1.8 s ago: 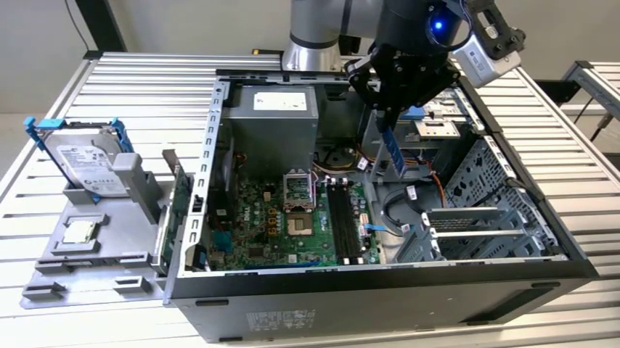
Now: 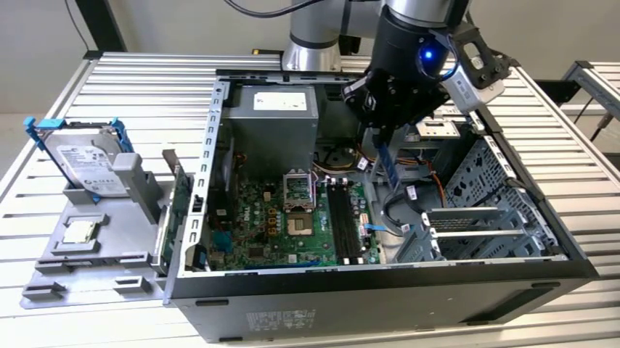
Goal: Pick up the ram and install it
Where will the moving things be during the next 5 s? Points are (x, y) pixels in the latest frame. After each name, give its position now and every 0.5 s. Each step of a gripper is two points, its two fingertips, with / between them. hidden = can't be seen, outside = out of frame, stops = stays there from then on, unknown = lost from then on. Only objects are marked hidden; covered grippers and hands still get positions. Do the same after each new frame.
blue RAM stick: (386, 161) (385, 165) (384, 169) (382, 176) (380, 185) (375, 192) (371, 197) (369, 201) (367, 204) (365, 206) (363, 208)
gripper: (380, 143)/(380, 143) (379, 149)/(379, 149) (378, 154)/(378, 154) (378, 160)/(378, 160) (375, 167)/(375, 167) (369, 173)/(369, 173) (367, 177)/(367, 177) (365, 181)/(365, 181) (364, 184)/(364, 184) (362, 187)/(362, 187) (361, 188)/(361, 188)

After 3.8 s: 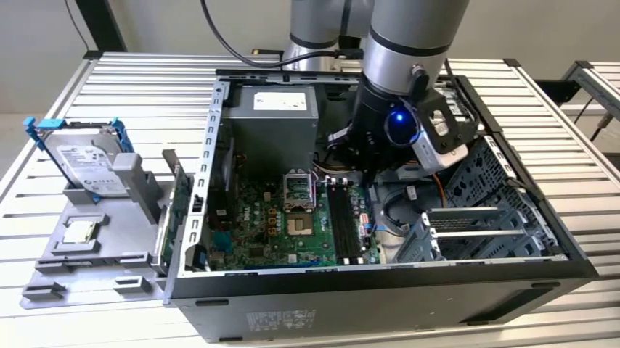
blue RAM stick: (367, 203) (366, 205) (364, 208) (363, 210) (361, 212) (360, 214) (358, 217) stops
gripper: (364, 183)/(364, 183) (363, 186)/(363, 186) (361, 187)/(361, 187) (360, 190)/(360, 190) (358, 194)/(358, 194) (355, 198)/(355, 198) stops

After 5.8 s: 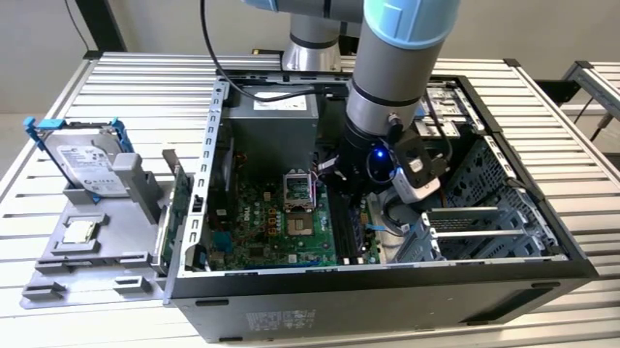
gripper: (352, 203)/(352, 203) (352, 204)/(352, 204) (352, 205)/(352, 205) (351, 205)/(351, 205) (351, 206)/(351, 206) (350, 207)/(350, 207) (350, 207)/(350, 207) (376, 203)/(327, 204) (379, 200)/(326, 200) (383, 191)/(328, 192) (354, 194)/(354, 194)

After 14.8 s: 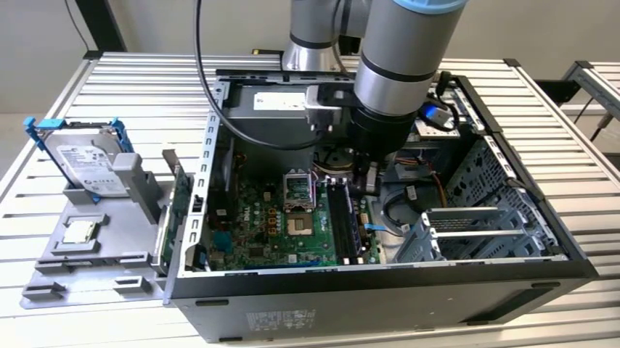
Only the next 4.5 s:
gripper: (356, 194)/(356, 194) (356, 194)/(356, 194) (356, 194)/(356, 194) (356, 197)/(356, 197) (356, 203)/(356, 203) (355, 205)/(355, 205) (354, 208)/(354, 208) (353, 211)/(353, 211) (355, 206)/(355, 206) (358, 197)/(358, 197)

